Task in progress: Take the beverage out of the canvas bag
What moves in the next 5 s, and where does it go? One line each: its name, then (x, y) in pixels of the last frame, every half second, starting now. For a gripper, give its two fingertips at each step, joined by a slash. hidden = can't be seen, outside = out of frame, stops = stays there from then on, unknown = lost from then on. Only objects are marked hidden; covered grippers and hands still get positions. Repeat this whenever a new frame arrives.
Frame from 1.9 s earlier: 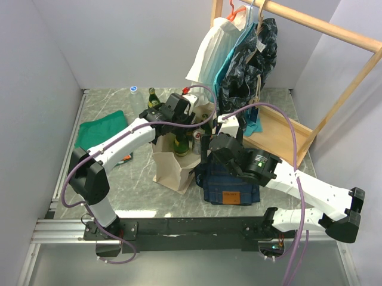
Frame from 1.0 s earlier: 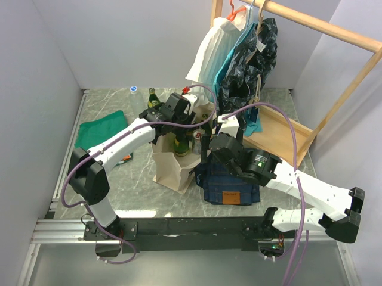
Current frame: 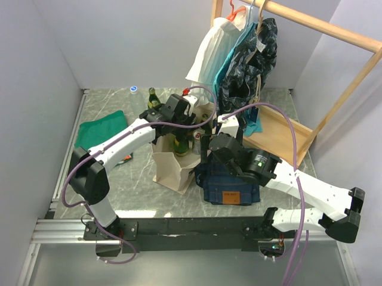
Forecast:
green glass bottle: (181, 145) (180, 145) (178, 145) (178, 137) (175, 134) (173, 131) (172, 126) (168, 126) (162, 123) (155, 120) (147, 118)
robot's left gripper: (179, 129)/(187, 133) (180, 129)/(185, 132) (178, 130)/(184, 133) (175, 123)/(181, 126) (173, 116)/(179, 119) (170, 112)/(176, 115) (167, 106)/(173, 108) (162, 103)/(169, 106) (157, 101)/(164, 103) (145, 97)/(152, 99) (137, 94)/(145, 95)

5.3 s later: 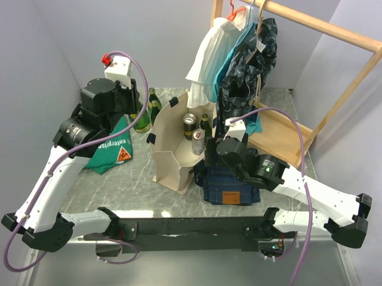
green glass bottle: (140, 117) (123, 119) (124, 118) (126, 116) (131, 113) (130, 114) (134, 114) (137, 116) (140, 117) stops
robot's left gripper: (130, 92)/(138, 93) (113, 96)/(120, 96) (112, 98)/(120, 98) (113, 98)/(119, 97) (118, 95)/(124, 94) (121, 96)/(127, 96) (125, 95)/(131, 95) (129, 99)/(135, 99) (133, 99)/(138, 99) (136, 101)/(141, 101) (136, 102)/(142, 103)
robot's right gripper: (206, 151)/(229, 149) (205, 150)/(228, 148) (205, 151)/(228, 148) (207, 150)/(231, 147) (208, 150)/(232, 148) (207, 150)/(230, 148) (206, 150)/(230, 147) (206, 149)/(229, 146) (209, 145)/(233, 143) stops

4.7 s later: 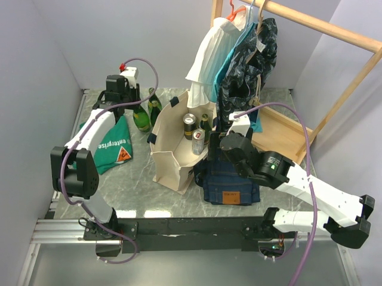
robot's left gripper: (135, 101)/(141, 101) (136, 103)/(142, 104) (138, 102)/(144, 103) (138, 102)/(144, 103) (137, 102)/(143, 103) (133, 98)/(143, 98) (128, 88)/(144, 88) (135, 76)/(153, 78) (167, 88)/(182, 94) (178, 99)/(191, 106) (187, 110)/(199, 118)
robot's right gripper: (210, 144)/(233, 142) (210, 144)/(233, 143) (210, 145)/(234, 143) (211, 145)/(234, 143) (211, 145)/(234, 143) (211, 145)/(234, 144) (213, 147)/(236, 146) (208, 149)/(231, 147) (205, 142)/(226, 142) (210, 145)/(218, 145) (212, 147)/(216, 147)

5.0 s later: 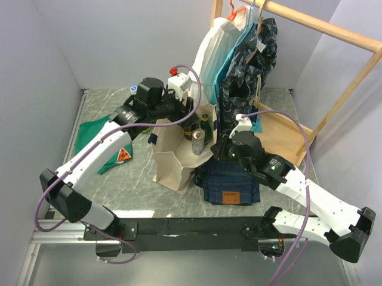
robot's left gripper: (187, 110)/(199, 118) (194, 124)/(205, 132) (193, 132)/(203, 139) (192, 135)/(206, 142) (189, 134)/(207, 141) (188, 133)/(206, 140) (188, 134)/(207, 141) (189, 132)/(208, 138) (189, 132)/(208, 138) (190, 130)/(209, 136) (191, 129)/(209, 134)
robot's right gripper: (212, 147)/(216, 147) (213, 151)/(219, 151) (212, 153)/(219, 153) (211, 154)/(219, 154) stops

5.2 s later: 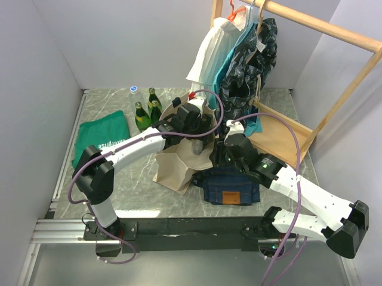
silver drink can: (198, 142) (198, 142) (198, 142) (198, 142) (198, 142) (198, 143) (196, 143) (194, 142) (194, 137) (193, 135) (190, 132)
robot's left gripper: (191, 129)/(209, 133) (190, 131)/(209, 135) (190, 131)/(208, 135) (191, 131)/(207, 133) (190, 132)/(207, 135) (194, 132)/(205, 134) (193, 133)/(204, 135) (192, 130)/(203, 133) (191, 126)/(203, 130) (191, 124)/(202, 128) (186, 121)/(197, 124)

